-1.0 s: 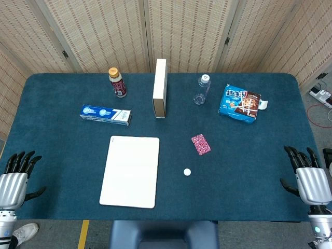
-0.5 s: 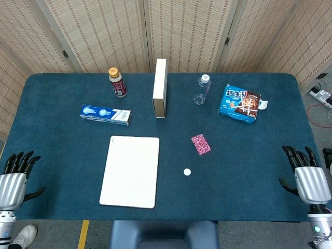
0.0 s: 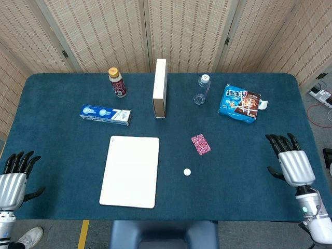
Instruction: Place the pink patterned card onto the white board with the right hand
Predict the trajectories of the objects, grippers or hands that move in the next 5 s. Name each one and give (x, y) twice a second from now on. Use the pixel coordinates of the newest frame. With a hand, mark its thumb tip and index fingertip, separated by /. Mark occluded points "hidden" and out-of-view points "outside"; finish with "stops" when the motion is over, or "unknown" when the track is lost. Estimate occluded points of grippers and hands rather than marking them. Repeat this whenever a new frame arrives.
pink patterned card: (201, 144) (201, 144) (201, 144) (201, 144) (201, 144) (201, 145) (198, 148) (181, 155) (155, 161) (143, 163) (143, 163)
left robot hand: (45, 187)/(40, 157) (43, 189)/(38, 159) (41, 190)/(37, 160) (41, 191)/(36, 161) (39, 191)/(34, 161) (39, 191)/(34, 162) (39, 192)/(34, 162) (37, 193)/(32, 163) (32, 194)/(26, 164) (31, 195)/(24, 165) (37, 193)/(32, 163)
right robot hand: (268, 167)/(266, 135) (232, 159)/(222, 132) (213, 156)/(201, 133) (210, 155)/(198, 134) (206, 154)/(195, 134) (207, 154)/(195, 135) (203, 156)/(192, 138) (185, 161)/(173, 144) (159, 165)/(146, 152) (149, 165)/(134, 149) (182, 165)/(170, 152)

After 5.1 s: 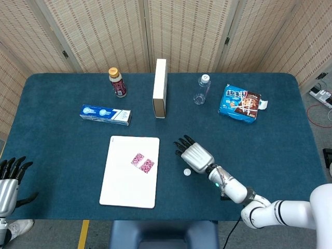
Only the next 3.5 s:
small white round magnet: (187, 172) (187, 172) (187, 172) (186, 171) (180, 169) (154, 168) hidden (145, 163)
left robot hand: (38, 193)/(33, 163) (37, 193)/(32, 163) (36, 194)/(31, 163) (35, 194)/(30, 164) (36, 194)/(31, 164) (35, 194)/(29, 164) (32, 195)/(26, 165) (32, 194)/(26, 164)
right robot hand: (187, 164)/(175, 153) (189, 173)/(179, 162) (188, 175)/(178, 164) (187, 174)/(177, 163) (182, 172)/(172, 160) (154, 167)/(143, 152) (146, 166)/(133, 149) (149, 164)/(134, 148)

